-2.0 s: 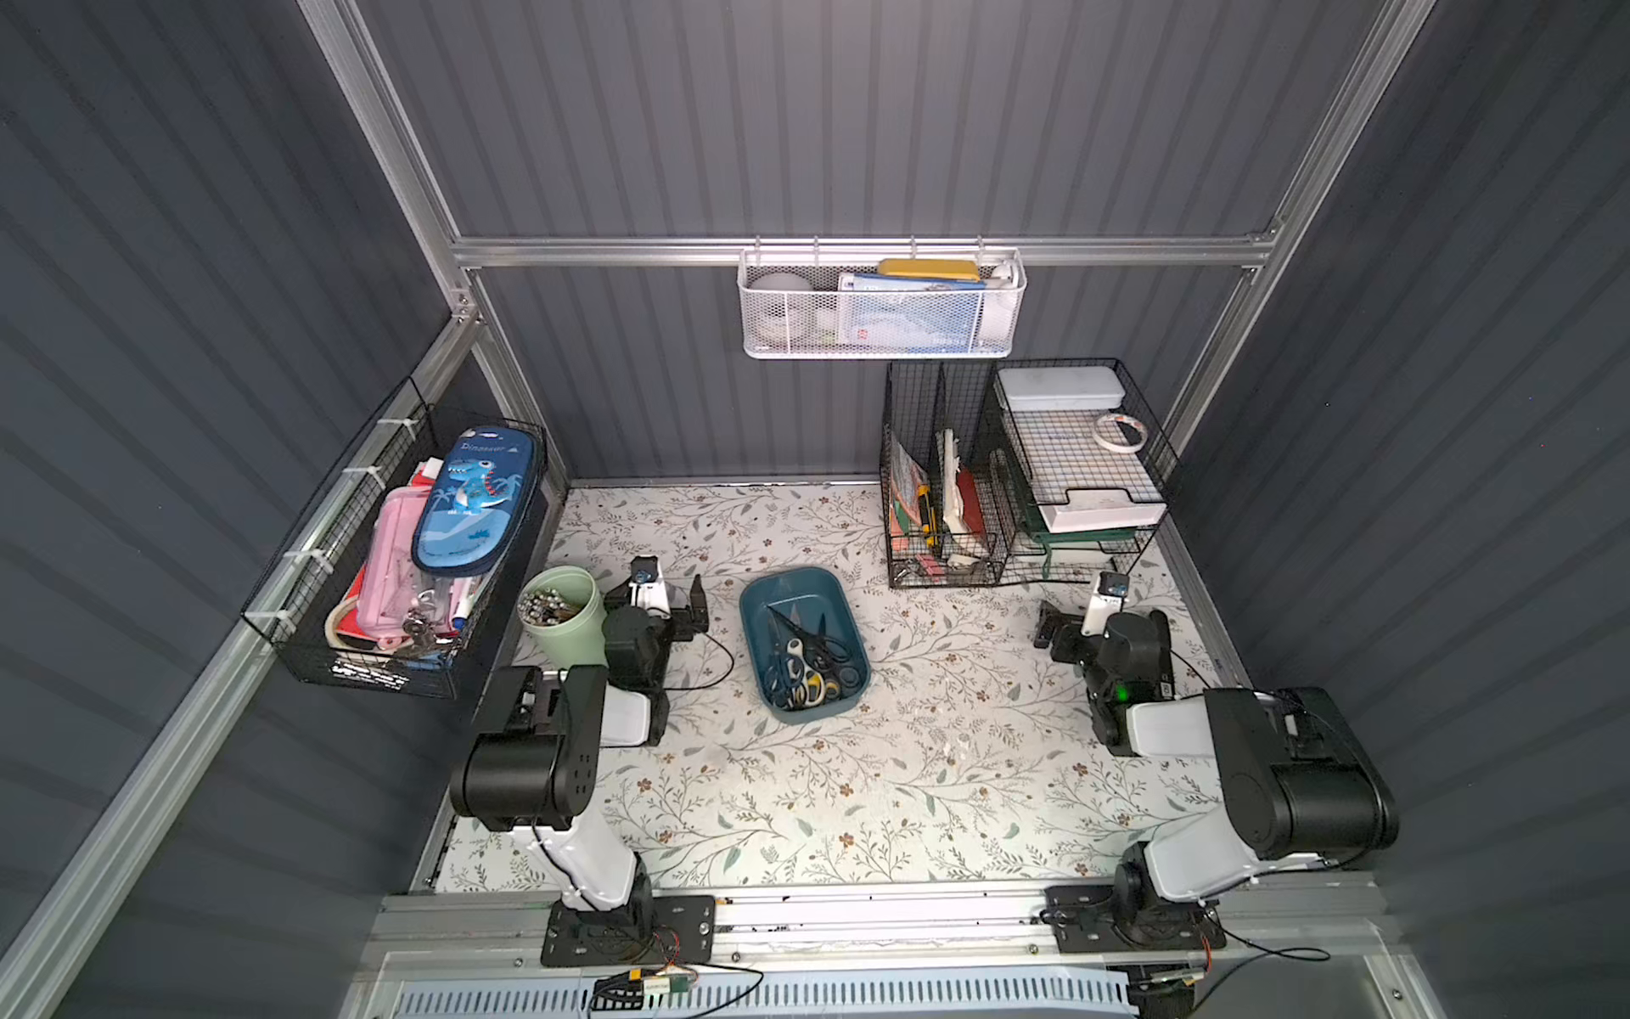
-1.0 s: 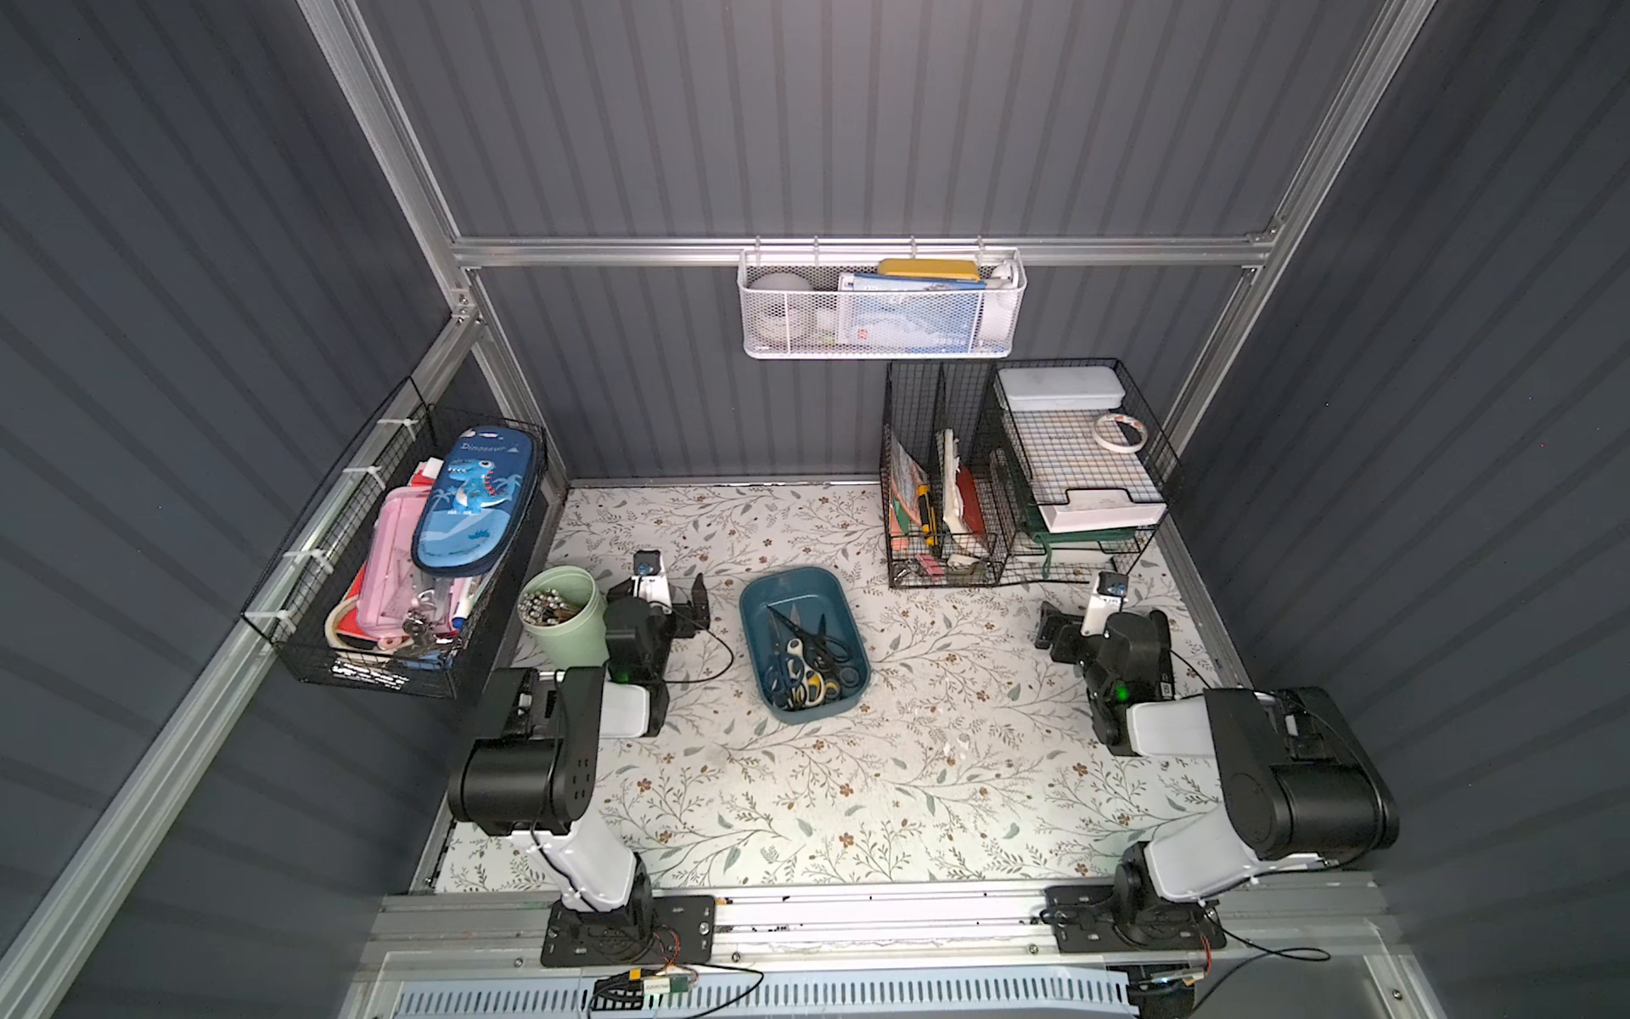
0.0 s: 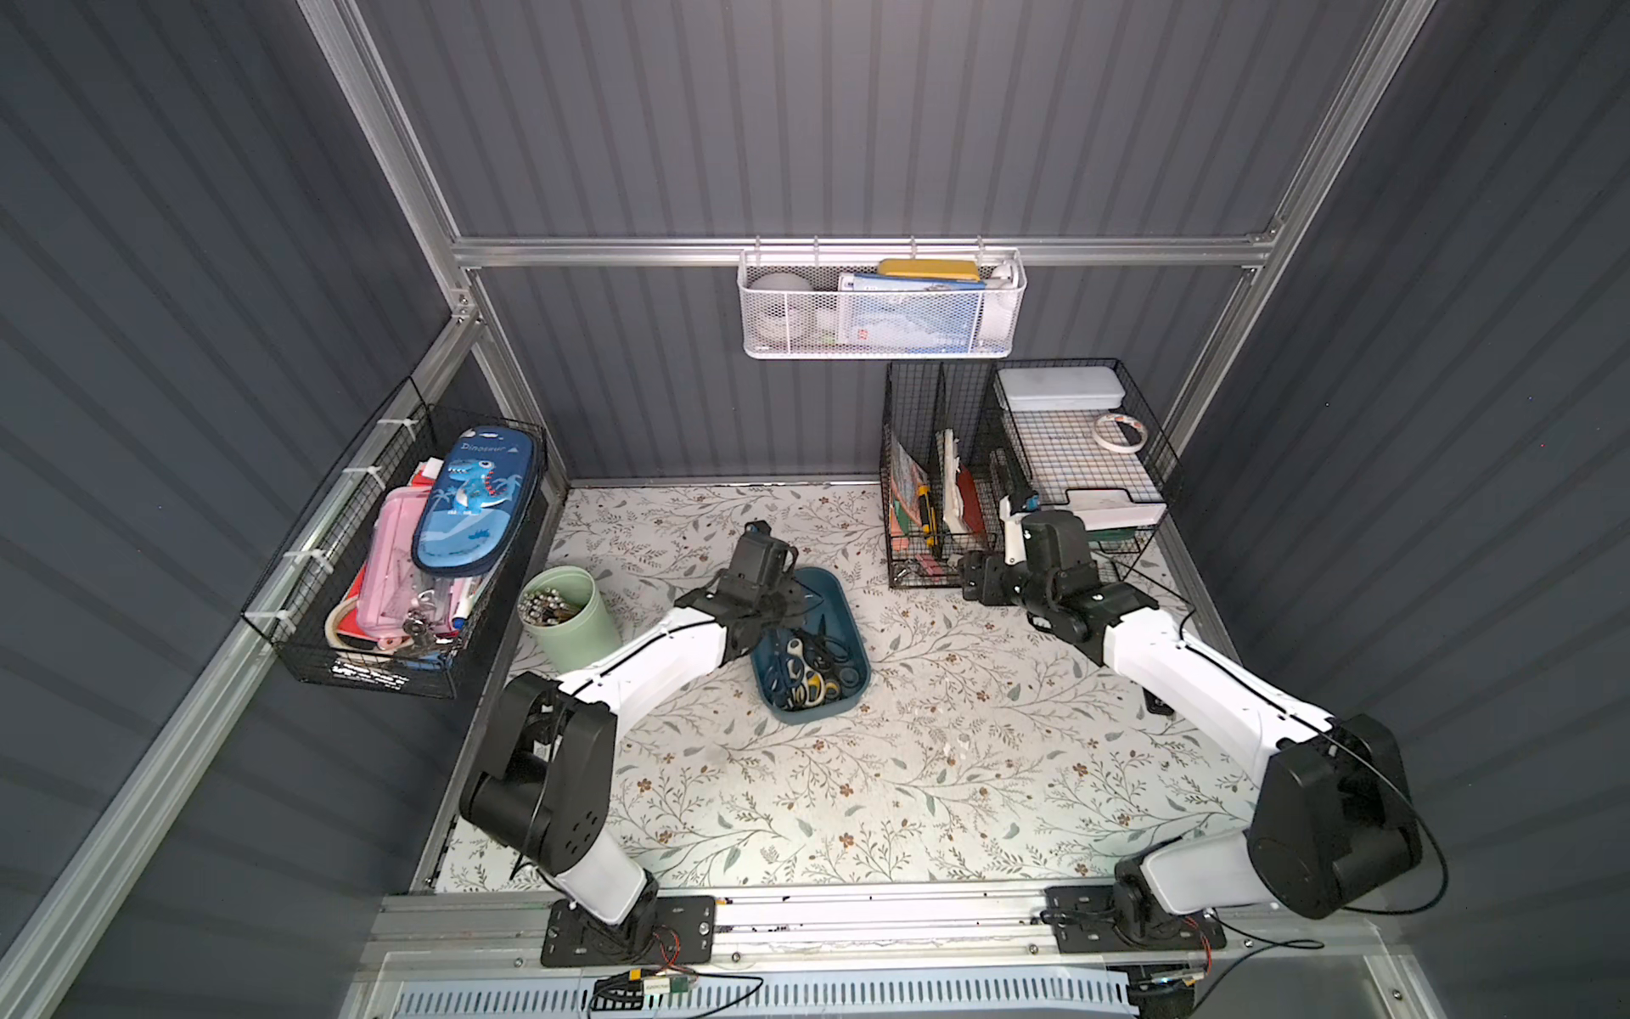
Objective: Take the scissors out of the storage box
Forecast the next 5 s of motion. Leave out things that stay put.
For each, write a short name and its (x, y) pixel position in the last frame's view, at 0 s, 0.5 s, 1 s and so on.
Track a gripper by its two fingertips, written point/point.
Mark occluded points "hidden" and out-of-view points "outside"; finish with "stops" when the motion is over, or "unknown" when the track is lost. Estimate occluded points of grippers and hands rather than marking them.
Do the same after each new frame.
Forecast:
blue-handled scissors: (812, 645) (812, 645) (812, 645) (814, 648) (815, 650) (813, 623) (824, 599) (826, 586) (844, 586) (938, 657) (971, 712)
left gripper: (779, 606)/(810, 596) (792, 651)/(821, 636) (789, 667)/(817, 652) (793, 668)/(815, 655) (799, 663)/(811, 655) (804, 637)/(814, 632) (818, 622)/(828, 617) (825, 611)/(835, 606) (832, 609)/(842, 601) (829, 617)/(847, 597) (824, 623)/(846, 601)
right gripper: (963, 586)/(975, 555) (944, 601)/(956, 570) (934, 606)/(947, 577) (930, 606)/(943, 578) (916, 612)/(926, 584) (868, 633)/(872, 607) (842, 632)/(845, 606) (840, 619)/(842, 596) (855, 614)/(857, 603) (950, 677)/(953, 667) (989, 730)/(993, 715)

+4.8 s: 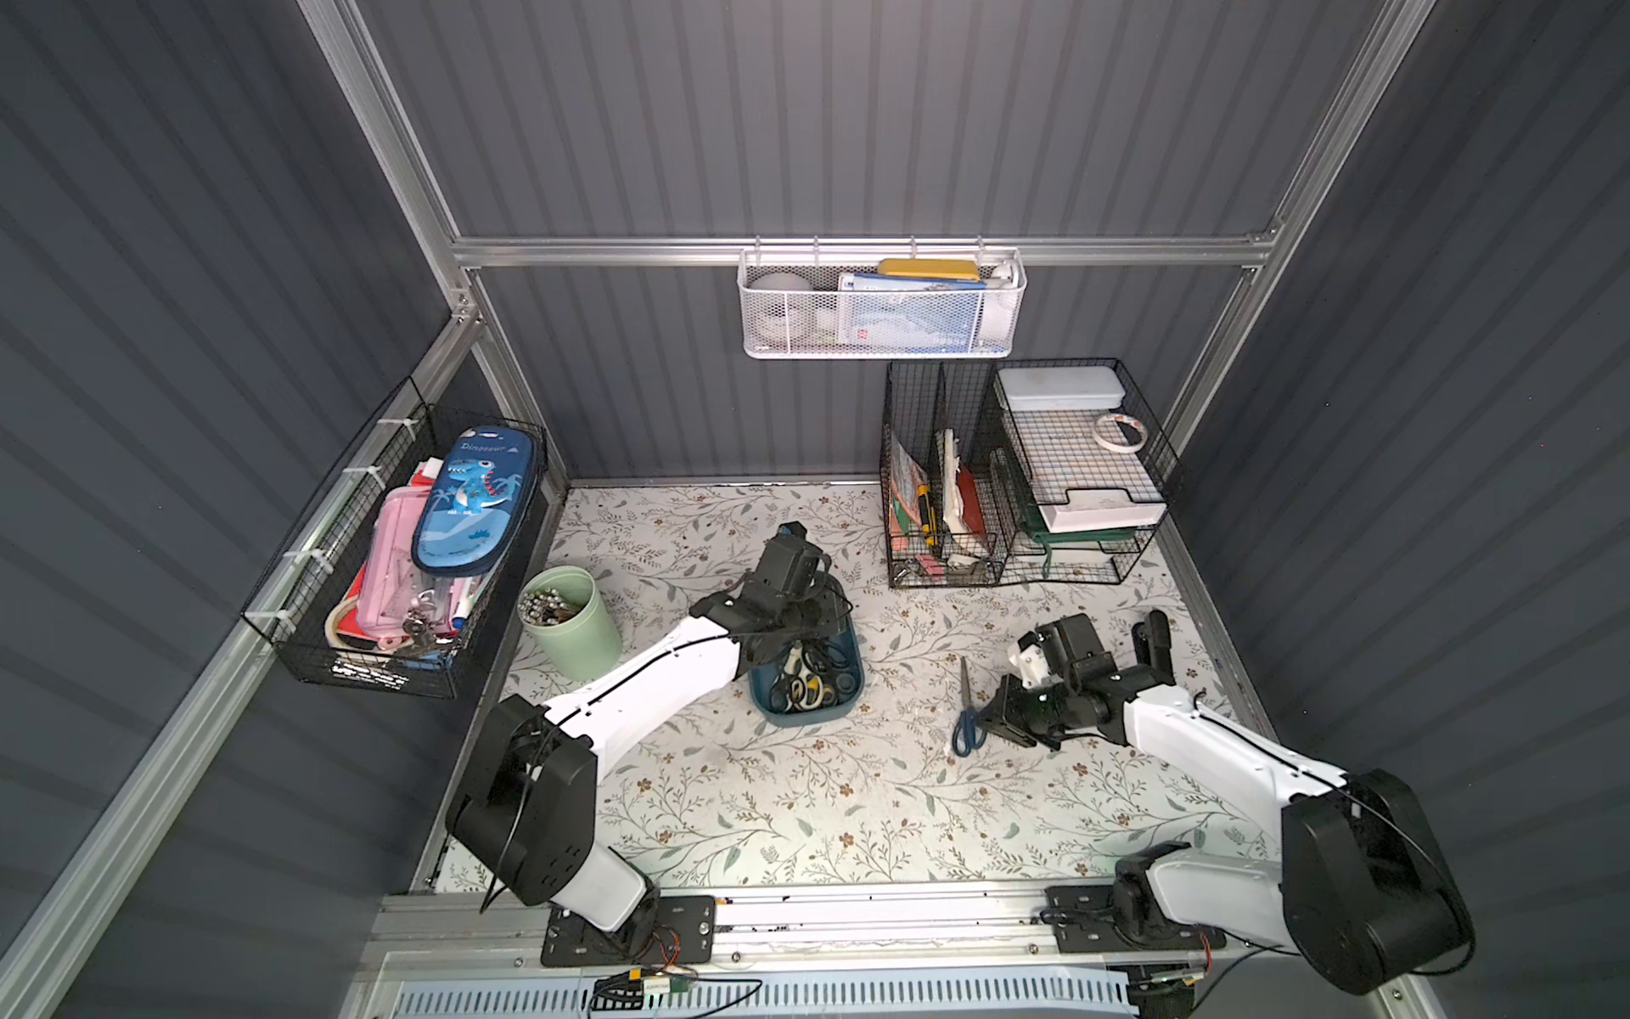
large black scissors: (812, 660) (812, 660) (812, 660) (812, 660) (812, 653) (816, 611) (824, 589) (833, 590) (837, 588) (856, 595) (890, 631)
left gripper: (828, 622)/(848, 599) (818, 627)/(840, 606) (804, 646)/(831, 633) (795, 664)/(821, 656) (799, 662)/(814, 656) (811, 630)/(821, 625) (822, 615)/(832, 610) (829, 614)/(839, 609) (830, 614)/(842, 606) (808, 620)/(823, 604) (769, 638)/(785, 623)
right gripper: (981, 726)/(983, 716) (1006, 739)/(1014, 713) (977, 702)/(985, 677) (958, 685)/(965, 660) (944, 681)/(952, 656) (897, 656)/(907, 633) (856, 641)/(863, 616) (842, 631)/(846, 611) (842, 622)/(844, 609) (858, 629)/(861, 618) (890, 663)/(892, 653)

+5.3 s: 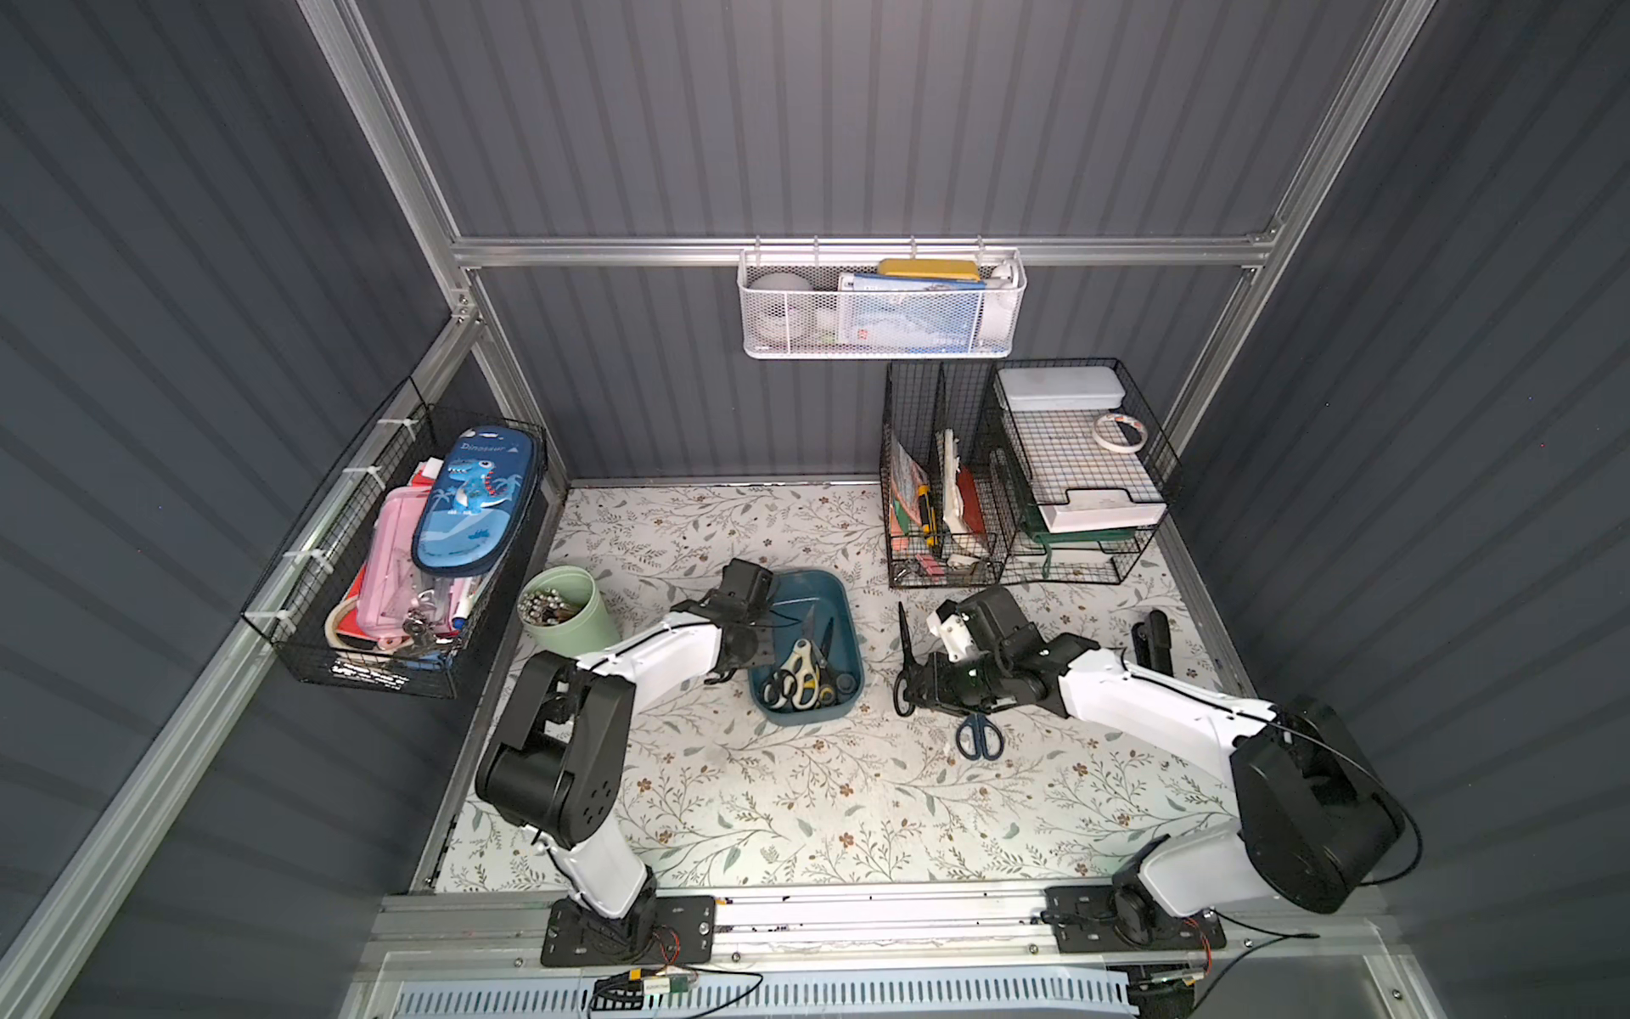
large black scissors: (907, 662) (896, 681) (896, 701) (901, 709) stops
cream-handled scissors: (800, 670) (787, 655) (782, 645) (782, 645) (782, 645) (782, 645) (782, 645) (786, 638) (804, 607) (823, 594) (846, 621)
small black-handled scissors: (828, 673) (814, 657) stops
left gripper: (751, 652)/(767, 647) (737, 639)/(748, 637) (728, 627)/(742, 623) (728, 620)/(752, 616) (739, 632)/(765, 627) (753, 649)/(779, 644) (766, 662)/(789, 657) (775, 655)/(788, 649) (794, 629)/(803, 622) (812, 613)/(819, 604) (810, 616)/(822, 602)
right gripper: (907, 693)/(909, 683) (898, 711)/(900, 701) (898, 725)/(901, 711) (907, 724)/(912, 700) (908, 713)/(913, 688) (906, 701)/(911, 675) (904, 690)/(909, 664) (900, 680)/(906, 654) (879, 639)/(891, 613) (849, 609)/(863, 587) (845, 614)/(851, 602)

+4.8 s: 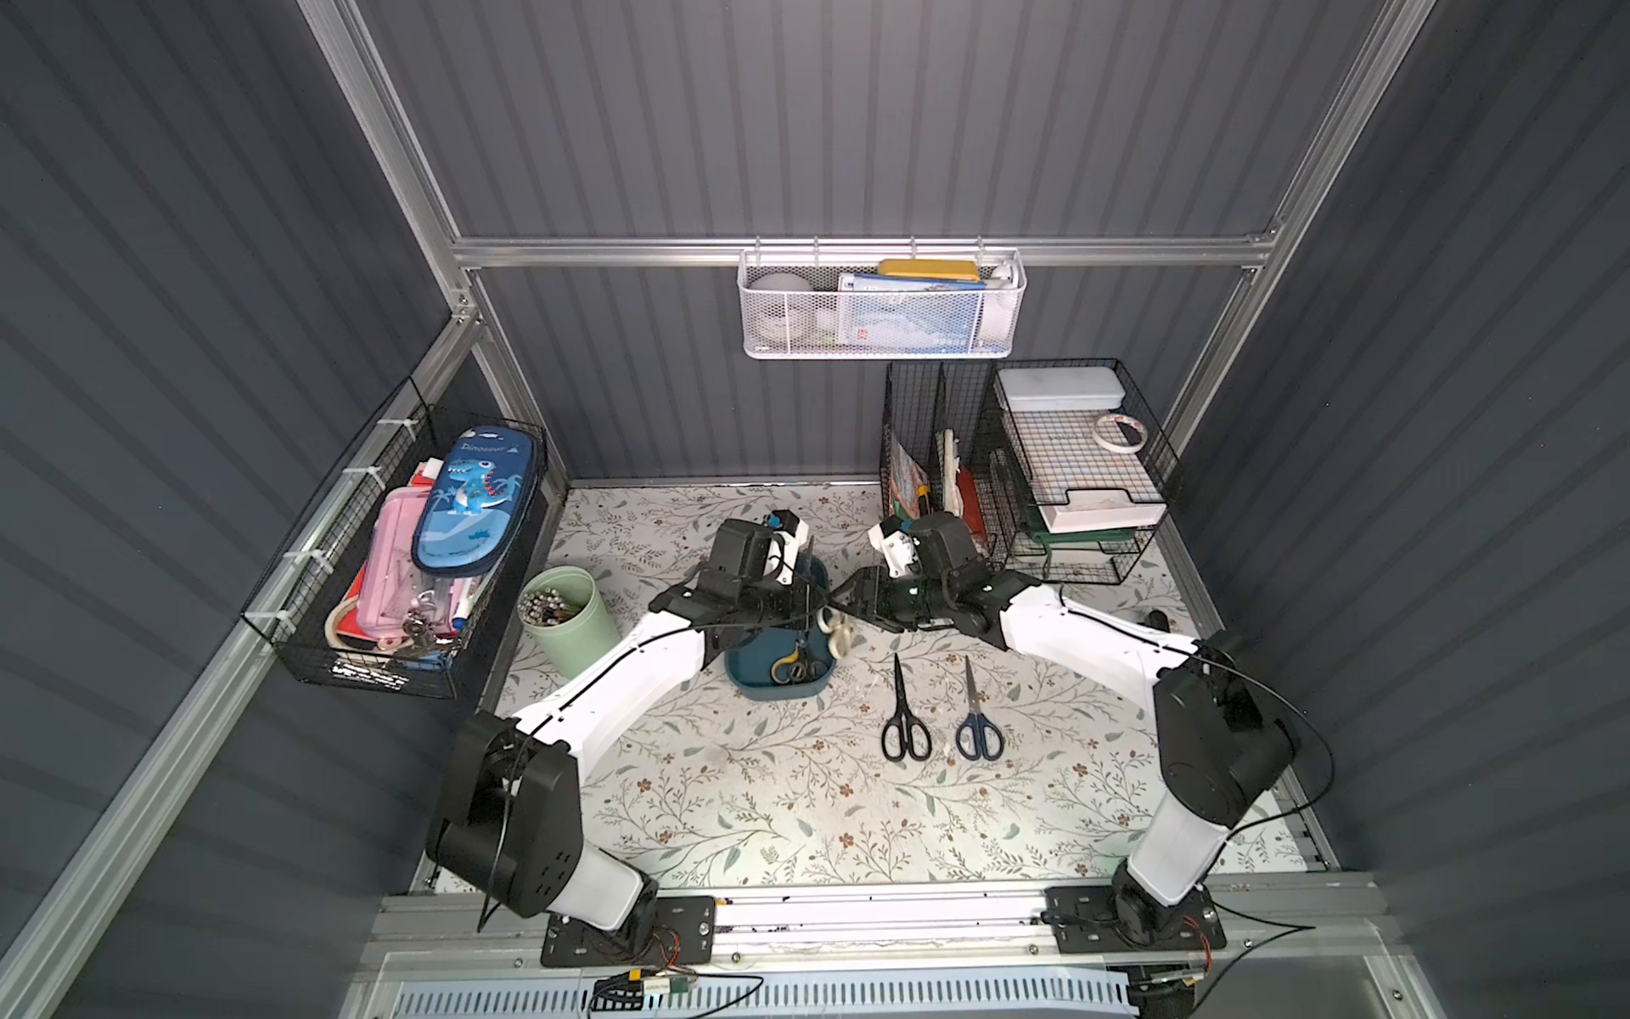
teal storage box: (782, 624) (782, 624) (782, 624) (782, 624) (782, 624) (779, 622) (757, 608) (748, 599) stops
cream-handled scissors: (830, 609) (868, 639) (868, 637) (868, 637) hidden hidden (858, 645) (857, 645) (854, 645) (850, 649) (838, 697)
small black-handled scissors: (807, 647) (807, 647) (807, 647) (807, 647) (807, 647) (805, 645) (785, 628) (774, 618) stops
yellow-and-black scissors: (795, 652) (795, 652) (795, 652) (795, 652) (795, 652) (792, 650) (772, 636) (762, 625) stops
left gripper: (818, 609)/(825, 599) (800, 627)/(818, 606) (788, 627)/(808, 607) (761, 627)/(779, 609) (750, 629)/(770, 613) (721, 626)/(741, 621) (707, 618)/(719, 615) (700, 607)/(711, 604) (695, 597)/(714, 591) stops
right gripper: (830, 604)/(838, 591) (866, 629)/(871, 619) (857, 660)/(868, 651) (862, 666)/(882, 660) (850, 670)/(870, 665) (845, 667)/(865, 662) (841, 661)/(862, 656) (850, 665)/(871, 660) (854, 671)/(873, 665) (849, 680)/(862, 675) (831, 733)/(841, 728)

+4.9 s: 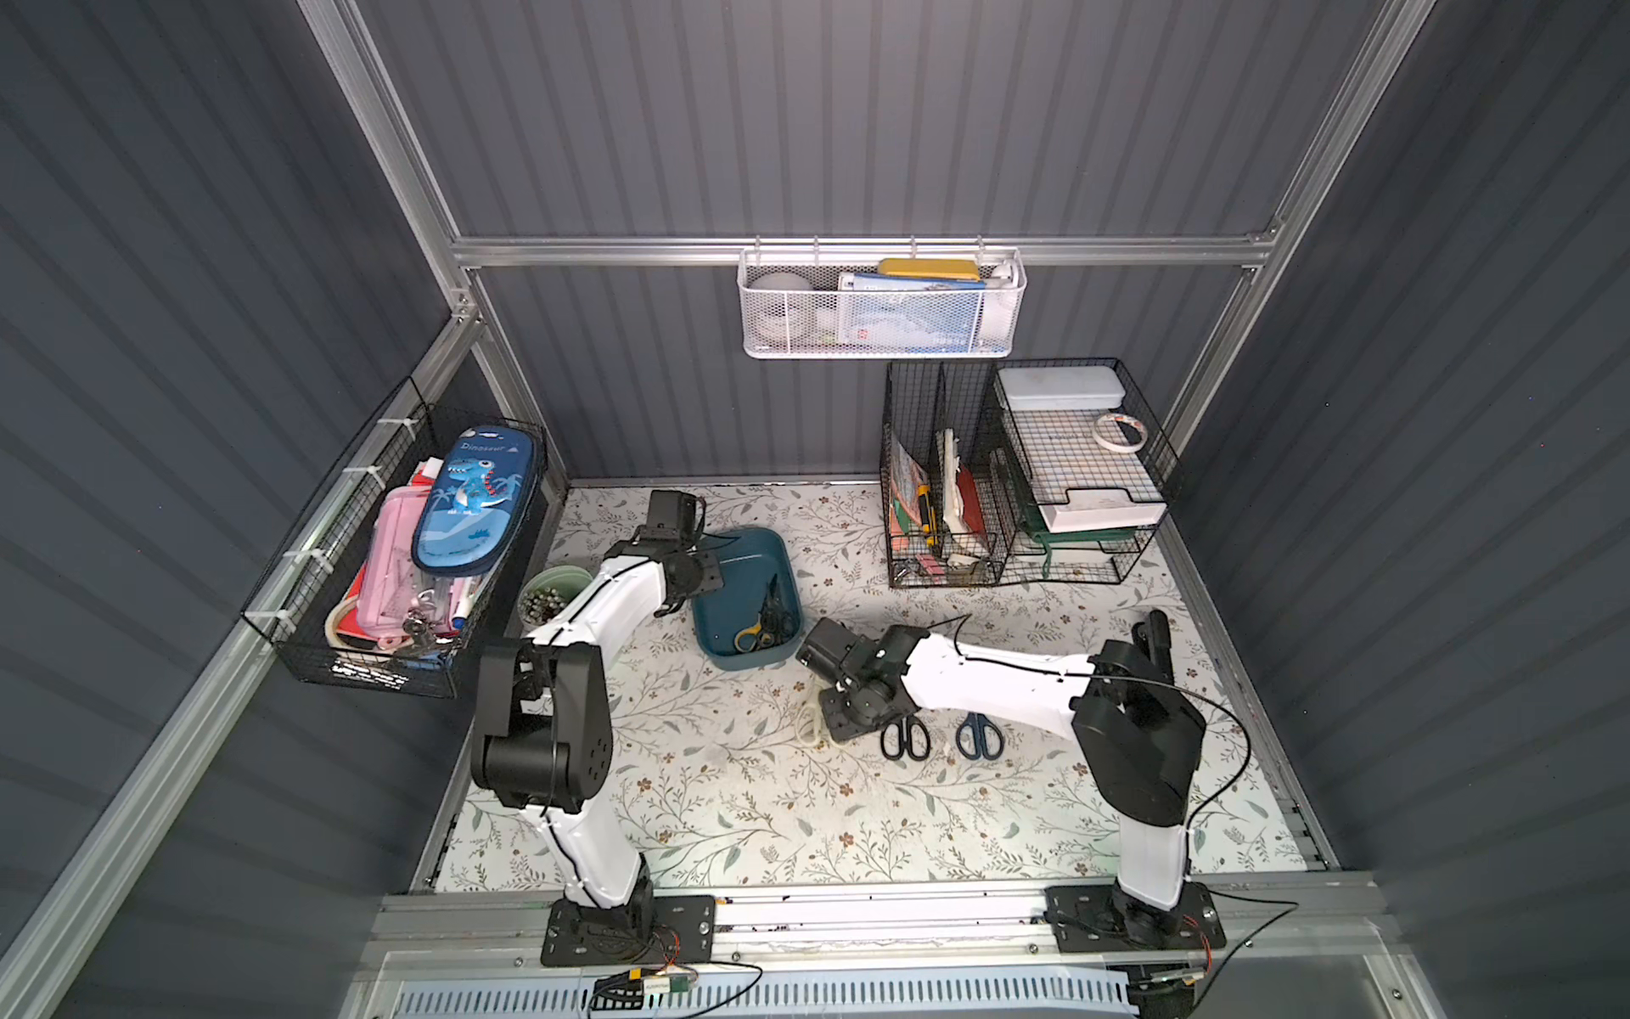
small black-handled scissors: (772, 614) (772, 614) (772, 614) (772, 614) (772, 614) (774, 603) (780, 576) (790, 566) (798, 566) (816, 566) (829, 576)
left gripper: (693, 594)/(716, 586) (693, 594)/(716, 586) (695, 595)/(719, 588) (736, 622)/(760, 614) (754, 633)/(772, 627) (758, 621)/(770, 616) (768, 597)/(776, 590) (778, 587)/(786, 579) (780, 587)/(791, 575) (763, 590)/(777, 571) (727, 595)/(743, 580)
right gripper: (830, 731)/(840, 726) (836, 742)/(846, 737) (840, 745)/(860, 736) (877, 684)/(887, 662) (883, 671)/(890, 646) (876, 674)/(883, 649) (830, 630)/(837, 604) (798, 599)/(802, 577) (794, 589)/(796, 575) (810, 588)/(812, 578) (822, 603)/(824, 593)

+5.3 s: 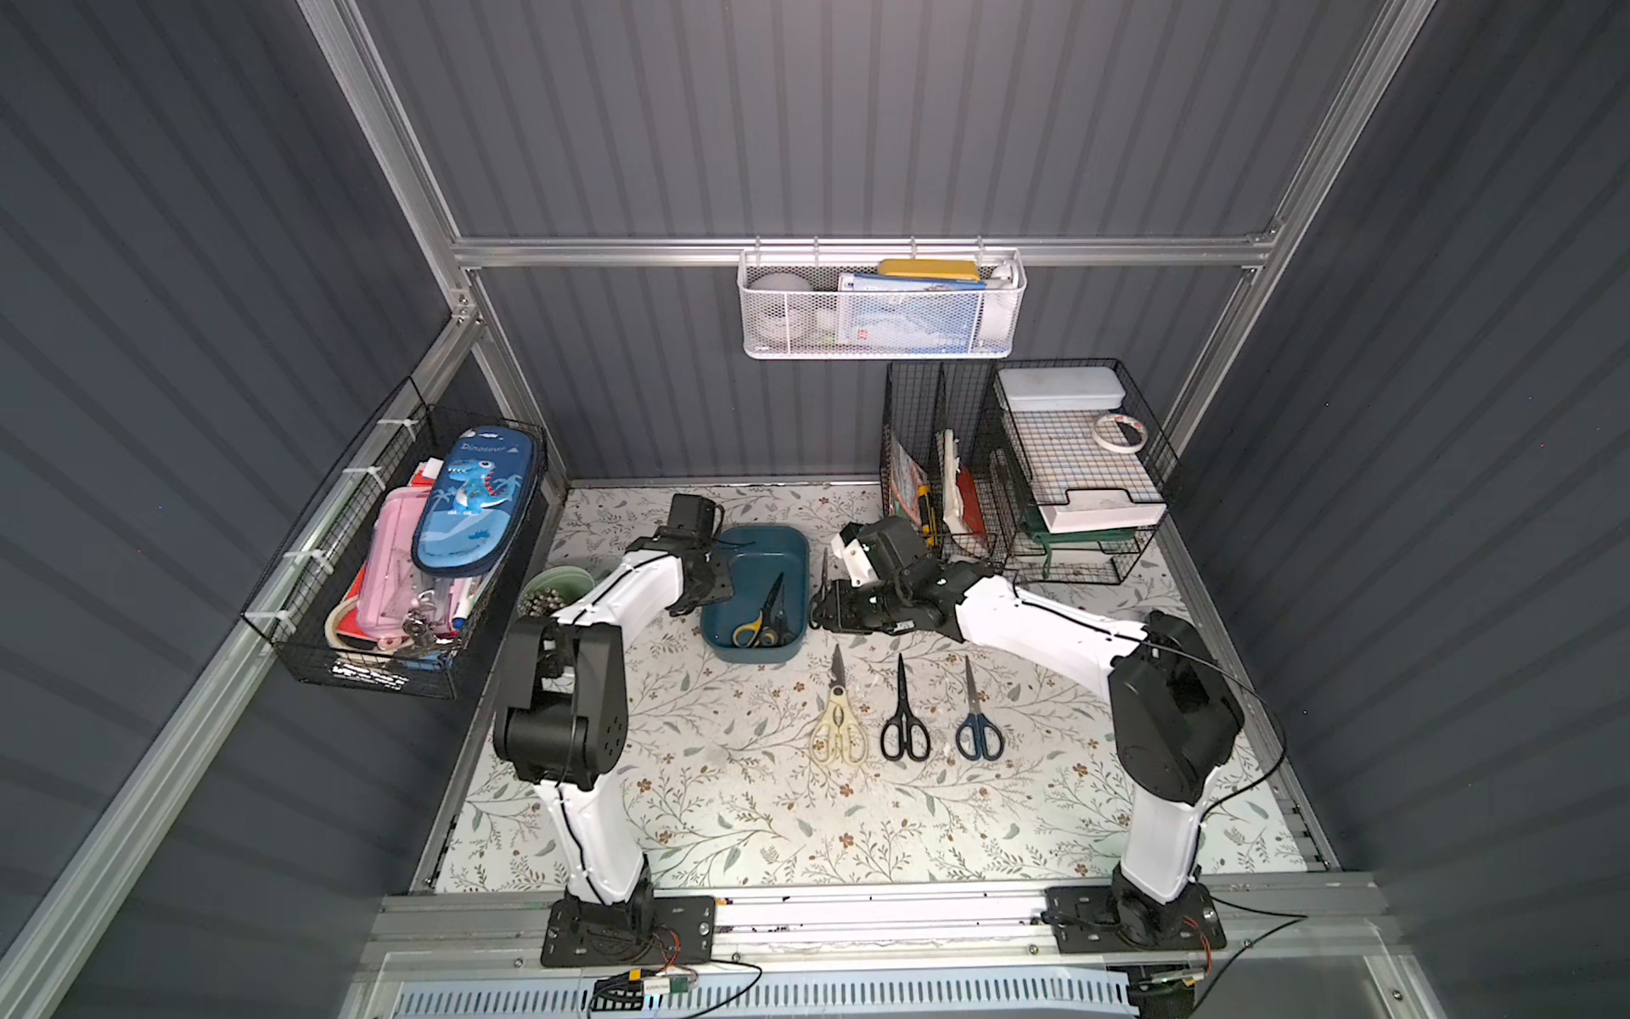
teal storage box: (756, 591) (751, 563) stops
small black-handled scissors: (825, 588) (785, 639) (777, 680) (769, 721) stops
yellow-and-black scissors: (759, 616) (754, 583) stops
left gripper: (705, 599)/(721, 594) (700, 571)/(713, 568) (695, 553)/(713, 543) (690, 535)/(713, 517) (702, 534)/(725, 517) (727, 548)/(751, 537) (742, 571)/(768, 566) (739, 573)/(765, 568) (733, 556)/(759, 548) (735, 567)/(760, 557) (746, 583)/(767, 576)
right gripper: (818, 616)/(820, 606) (779, 665)/(782, 655) (770, 704)/(773, 694) (762, 744)/(764, 734) (771, 742)/(776, 720) (811, 709)/(818, 683) (846, 670)/(856, 645) (835, 676)/(845, 651) (828, 678)/(838, 652) stops

